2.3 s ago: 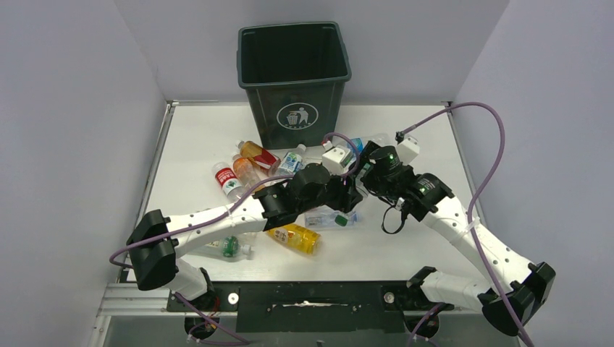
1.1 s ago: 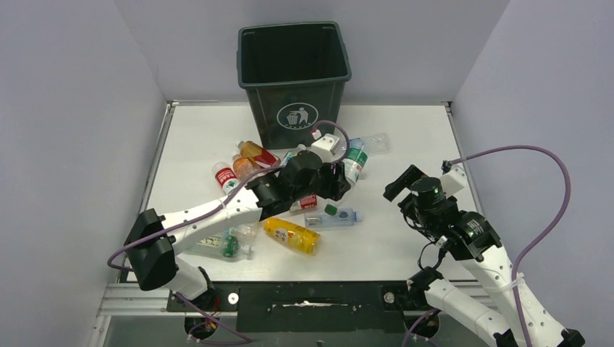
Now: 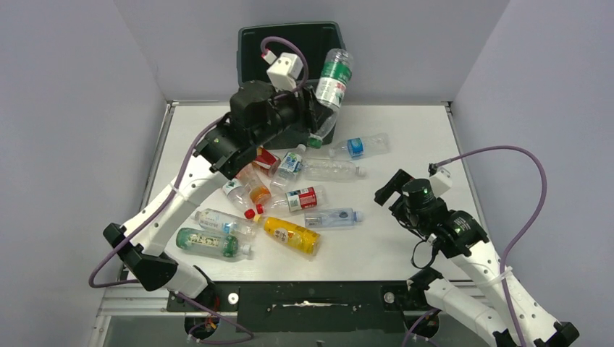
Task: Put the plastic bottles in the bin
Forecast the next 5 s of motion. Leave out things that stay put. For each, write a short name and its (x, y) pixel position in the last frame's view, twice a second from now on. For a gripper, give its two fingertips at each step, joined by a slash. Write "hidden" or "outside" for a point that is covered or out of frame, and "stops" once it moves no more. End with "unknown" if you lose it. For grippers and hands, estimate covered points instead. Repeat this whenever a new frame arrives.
clear bottle with green label and green cap: (329, 96) (281, 32) (269, 29) hidden hidden hidden hidden hidden hidden hidden hidden
robot's left gripper: (316, 105)/(330, 109) (273, 40)/(287, 41) (260, 39)/(273, 38) (252, 44)/(276, 43) (253, 63)/(278, 63) (272, 100)/(298, 103) (281, 151)/(305, 155) (282, 159)/(306, 162) (281, 163)/(305, 166) stops
robot's right gripper: (377, 193)/(402, 210) (374, 193)/(399, 209) (372, 194)/(398, 210) (369, 196)/(395, 212) (369, 203)/(395, 219) (364, 203)/(390, 218) (361, 202)/(386, 216) (343, 197)/(371, 201) (328, 203)/(353, 195) (327, 213)/(351, 202) (325, 221)/(348, 210)

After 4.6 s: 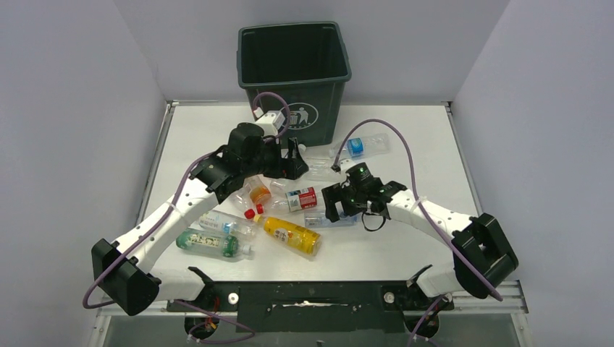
blue-tinted square bottle: (332, 219) (332, 220) (332, 221) (335, 220) (340, 209) (344, 199) (347, 191) (342, 188) (338, 188) stops
robot's left gripper: (284, 164)/(307, 167) (286, 166)/(309, 169) (287, 167)/(311, 170) (288, 167)/(311, 171) (299, 168)/(321, 170) (309, 171)/(330, 170) (316, 176)/(337, 173) (322, 178)/(342, 174) (327, 178)/(344, 173) stops
robot's right gripper: (327, 216)/(350, 205) (327, 225)/(348, 215) (328, 230)/(348, 222) (335, 230)/(351, 226) (341, 219)/(357, 215) (344, 208)/(360, 206) (344, 199)/(360, 198) (339, 197)/(354, 195) (333, 198)/(348, 195) (331, 199)/(348, 197) (327, 201)/(353, 197)

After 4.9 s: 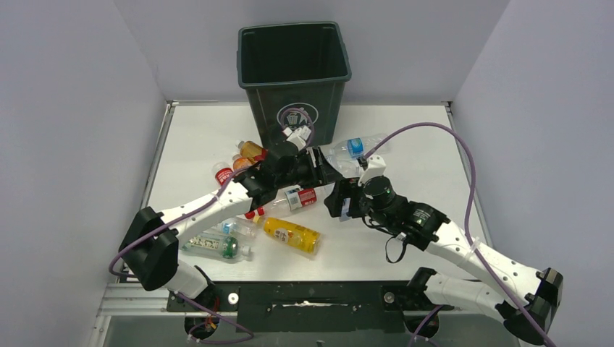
blue-tinted square bottle: (337, 189) (328, 176) (321, 164) (311, 123) (300, 81) (289, 39) hidden hidden hidden hidden hidden
robot's left gripper: (330, 178)/(341, 176) (322, 168)/(333, 165) (314, 155)/(326, 152) (315, 134)/(326, 131) (292, 71)/(301, 68) (281, 26)/(290, 23) (274, 30)/(288, 26) (264, 51)/(282, 44) (267, 96)/(285, 90) (270, 133)/(289, 128) (271, 138)/(290, 133)
robot's right gripper: (326, 201)/(351, 197) (334, 200)/(361, 197) (337, 204)/(364, 202) (336, 207)/(363, 205) (333, 208)/(361, 207) (328, 216)/(355, 215) (326, 217)/(352, 216) (321, 219)/(347, 217) (308, 226)/(334, 221) (302, 231)/(327, 225) (301, 234)/(326, 226)

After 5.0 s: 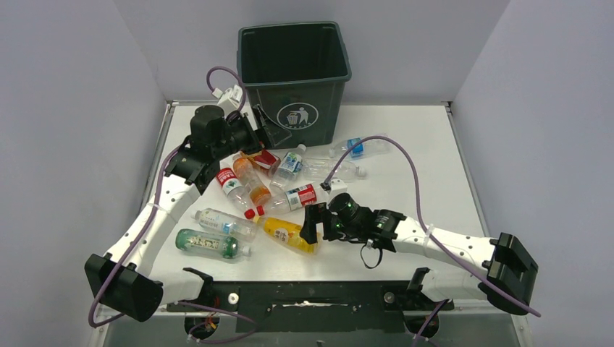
yellow bottle: (290, 235) (290, 235) (290, 235) (289, 235) (287, 235) (291, 231) (295, 226) (300, 217) (306, 200) (312, 182) (317, 177)
robot's left gripper: (271, 138)/(290, 133) (271, 140)/(290, 135) (271, 141)/(290, 135) (270, 143)/(289, 137) (269, 144)/(288, 138) (270, 144)/(289, 139) (270, 145)/(289, 139) (273, 146)/(292, 139) (277, 145)/(294, 138) (284, 150)/(300, 142) (293, 156)/(309, 148)
robot's right gripper: (301, 234)/(326, 227) (301, 236)/(326, 228) (300, 236)/(325, 228) (293, 233)/(317, 221) (293, 246)/(314, 230) (298, 249)/(314, 237) (302, 246)/(320, 233) (312, 238)/(331, 225) (315, 217)/(338, 207) (317, 205)/(341, 197) (318, 204)/(342, 196)

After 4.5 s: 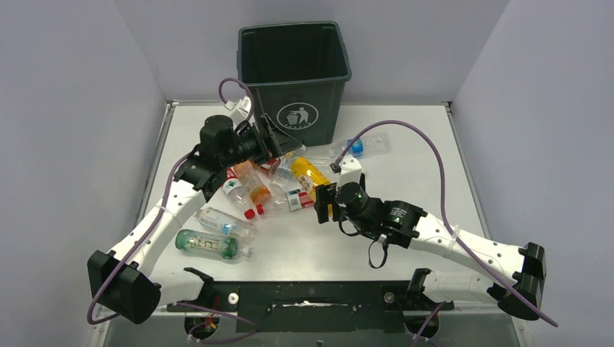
yellow bottle: (313, 181) (317, 177) (321, 173) (324, 169) (323, 162) (319, 161) (319, 158) (321, 161) (320, 160) (311, 136) (295, 97)
robot's left gripper: (285, 151)/(301, 143) (293, 156)/(309, 148) (297, 158)/(313, 151) (294, 160)/(311, 152) (301, 162)/(318, 155) (313, 166)/(330, 158) (317, 164)/(331, 158) (319, 167)/(332, 161) (317, 166)/(330, 161) (307, 156)/(320, 150) (292, 97)/(305, 91)
robot's right gripper: (317, 205)/(341, 197) (318, 204)/(342, 196) (319, 201)/(344, 193) (330, 191)/(355, 187) (327, 187)/(352, 183) (321, 186)/(345, 181) (321, 186)/(344, 182) (319, 189)/(348, 184) (321, 189)/(351, 184) (330, 189)/(361, 185) (337, 191)/(368, 189)

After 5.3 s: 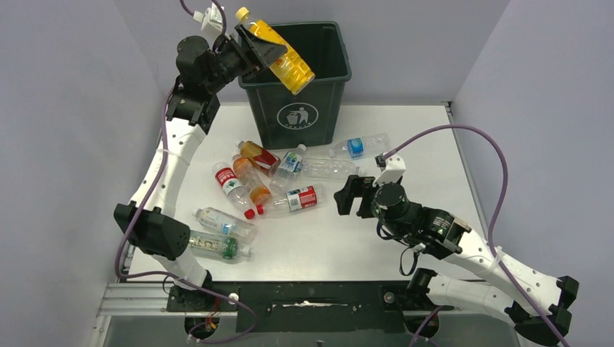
yellow bottle: (277, 53) (281, 35) hidden hidden hidden hidden hidden hidden hidden hidden hidden
robot's left gripper: (273, 54)/(284, 48) (275, 33)/(287, 27) (272, 44)/(289, 36) (245, 53)/(263, 44) (244, 129)/(262, 120) (258, 172)/(277, 166) (276, 192)/(297, 190) (277, 197)/(299, 194) (270, 192)/(292, 188) (270, 197)/(293, 192) (272, 199)/(293, 194)
robot's right gripper: (336, 194)/(366, 193) (332, 199)/(362, 197) (332, 201)/(361, 199) (325, 207)/(354, 204) (311, 215)/(339, 210) (299, 225)/(326, 217) (299, 235)/(324, 225) (294, 232)/(319, 223) (305, 191)/(331, 186) (313, 184)/(338, 179) (345, 160)/(371, 162)

